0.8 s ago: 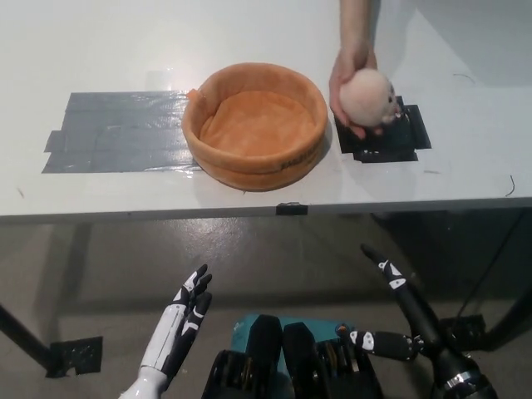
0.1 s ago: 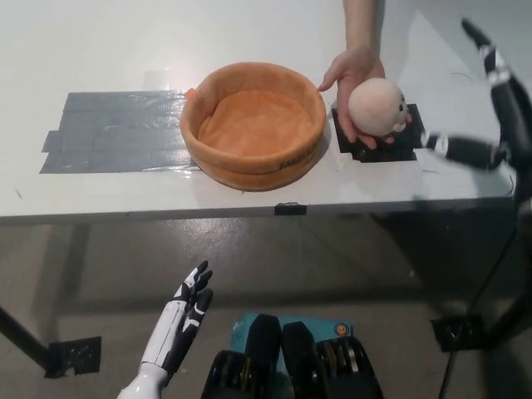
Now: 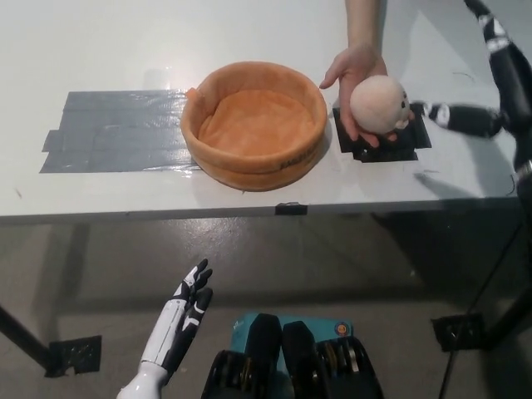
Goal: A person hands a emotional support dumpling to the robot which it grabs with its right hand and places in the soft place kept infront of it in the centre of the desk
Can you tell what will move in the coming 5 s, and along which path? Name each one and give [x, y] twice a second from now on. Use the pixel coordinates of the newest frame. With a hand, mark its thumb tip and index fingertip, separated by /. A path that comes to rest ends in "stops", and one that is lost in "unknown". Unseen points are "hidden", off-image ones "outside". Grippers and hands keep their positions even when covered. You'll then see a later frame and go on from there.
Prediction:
pale pink plush dumpling: [379, 105] [388, 95] [390, 99] [403, 82] [368, 36] [291, 46] [269, 102] [282, 122] stops
left robot hand, white and black: [209, 289]/[206, 260] [209, 281]/[208, 251] [211, 276]/[209, 245] [212, 274]/[209, 243] [212, 272]/[209, 241] [212, 272]/[209, 240] [214, 271]/[210, 239] [215, 270]/[212, 238] [215, 270]/[212, 239] [215, 273]/[212, 242] [217, 278]/[213, 246]
right robot hand, black: [411, 107]/[461, 0] [382, 96]/[413, 2] [358, 137]/[387, 59] [378, 110]/[405, 50] [343, 57]/[369, 18] [267, 67]/[288, 17] [242, 115]/[256, 36] [256, 109]/[278, 16] [303, 177]/[341, 75] [349, 287]/[389, 187] [357, 329]/[387, 243]
human hand: [321, 86]/[355, 139] [326, 78]/[362, 137] [329, 75]/[364, 136] [346, 62]/[375, 127] outside outside outside outside outside outside outside

